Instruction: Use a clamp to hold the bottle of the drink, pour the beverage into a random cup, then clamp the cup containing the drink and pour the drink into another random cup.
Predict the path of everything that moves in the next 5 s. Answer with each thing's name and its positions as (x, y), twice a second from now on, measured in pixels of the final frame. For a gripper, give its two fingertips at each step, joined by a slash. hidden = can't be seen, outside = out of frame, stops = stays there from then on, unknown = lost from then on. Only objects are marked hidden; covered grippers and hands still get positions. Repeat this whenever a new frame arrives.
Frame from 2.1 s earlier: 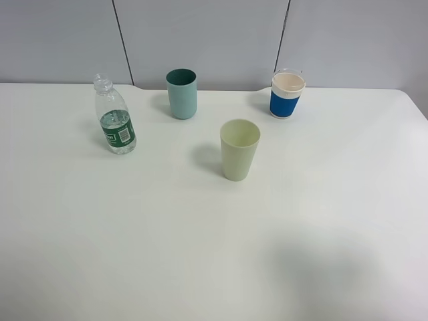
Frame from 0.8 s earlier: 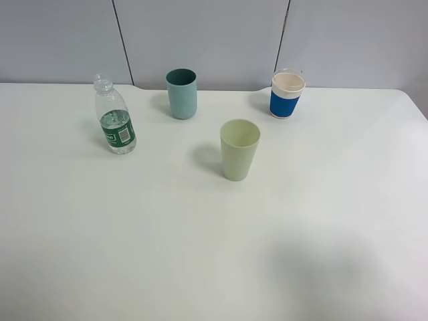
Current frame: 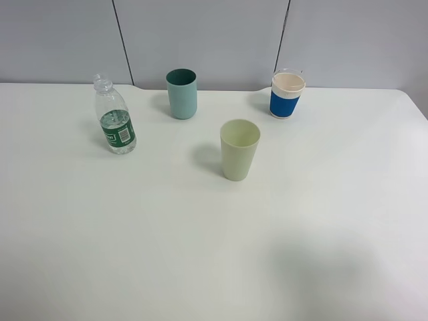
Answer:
left gripper: outside outside outside outside outside (43, 154)/(40, 149) (82, 165)/(69, 152) (105, 164)/(77, 149) (117, 159)/(75, 144) (131, 147)/(87, 132) (143, 132)/(102, 119)

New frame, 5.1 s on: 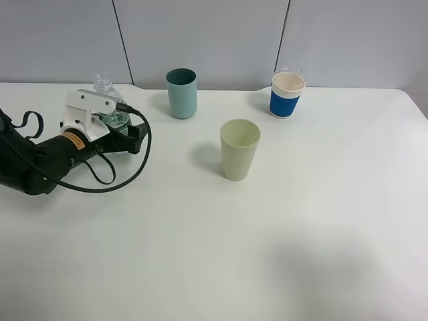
clear plastic bottle with green label: (115, 118) (116, 117) (117, 113) (118, 98) (135, 92) (156, 89) (174, 95) (189, 106) (190, 105) (187, 96) (187, 92)
left gripper: (145, 129)/(105, 116) (140, 128)/(107, 118) (133, 125)/(106, 118) (131, 114)/(102, 108) (145, 111)/(117, 91) (163, 109)/(137, 73) (175, 115)/(158, 74) (182, 125)/(178, 87) (181, 121)/(182, 86) (177, 112)/(180, 78) (177, 107)/(183, 73)

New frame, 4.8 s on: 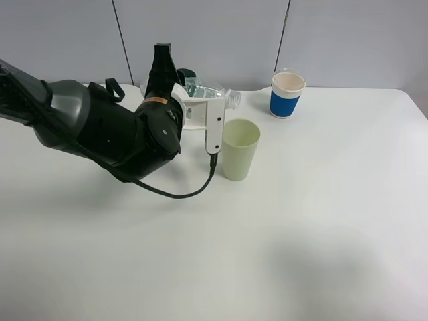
clear plastic bottle with green label: (187, 92) (188, 94) (186, 90) (184, 87) (182, 84) (181, 83) (180, 83) (186, 79) (192, 76) (198, 71) (203, 70)
left gripper: (177, 107)/(181, 73) (176, 106)/(185, 73) (173, 103)/(185, 71) (171, 100)/(184, 68) (169, 96)/(183, 66) (168, 95)/(185, 67) (167, 94)/(187, 68) (170, 89)/(192, 65) (175, 84)/(202, 63) (181, 78)/(212, 61) (186, 78)/(214, 58)

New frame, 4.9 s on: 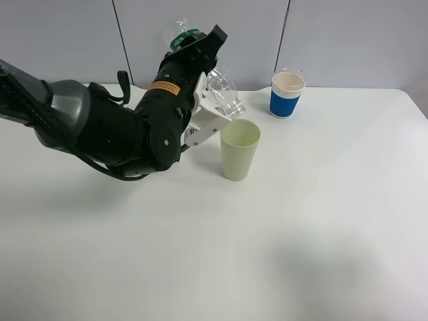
clear plastic bottle with green label: (201, 68) (202, 73) (167, 61) (122, 58) (109, 78) (96, 98) (89, 113) (93, 121) (94, 124) stops
left gripper: (184, 75)/(216, 58) (190, 88)/(199, 55) (167, 86)/(151, 57) (132, 89)/(103, 74) (123, 104)/(93, 91) (113, 119)/(83, 108) (109, 131)/(79, 121) (114, 137)/(82, 128) (103, 134)/(77, 125) (84, 127)/(68, 117) (65, 119)/(58, 110)

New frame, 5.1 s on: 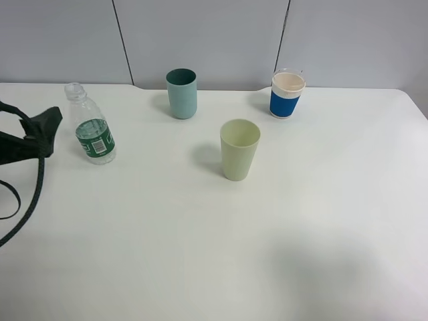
left gripper: (62, 118)/(57, 108) (20, 82)/(12, 67) outside outside outside outside outside outside outside outside outside

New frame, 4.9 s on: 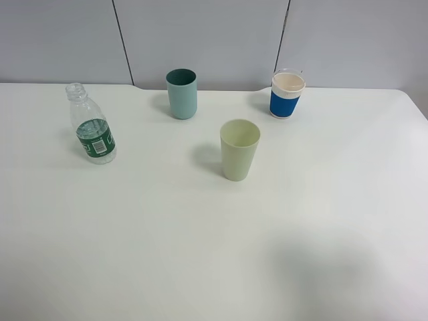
right gripper: outside outside outside outside outside outside outside (247, 127)/(245, 119) (249, 153)/(247, 146) (253, 181)/(250, 175) (242, 197)/(239, 191)

